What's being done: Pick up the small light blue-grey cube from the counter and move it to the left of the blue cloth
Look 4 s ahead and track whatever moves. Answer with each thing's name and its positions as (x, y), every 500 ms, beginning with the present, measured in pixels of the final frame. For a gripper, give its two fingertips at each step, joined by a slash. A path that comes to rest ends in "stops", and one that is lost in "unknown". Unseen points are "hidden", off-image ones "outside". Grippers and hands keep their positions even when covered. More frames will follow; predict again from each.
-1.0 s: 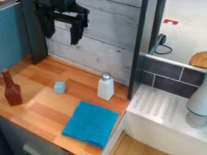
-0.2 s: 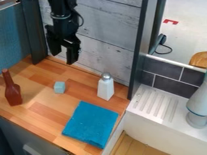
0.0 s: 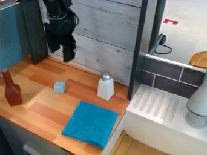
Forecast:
light blue-grey cube: (60, 87) (60, 87) (60, 87) (60, 87) (60, 87) (58, 84) (54, 70) (41, 92) (45, 117)
black robot gripper: (67, 61)/(54, 52) (62, 74)/(55, 63) (59, 86)/(54, 75) (60, 91)/(55, 81) (64, 92)/(60, 83) (64, 89)/(60, 81) (61, 75)/(57, 68) (50, 98)/(46, 89) (54, 123)/(51, 114)

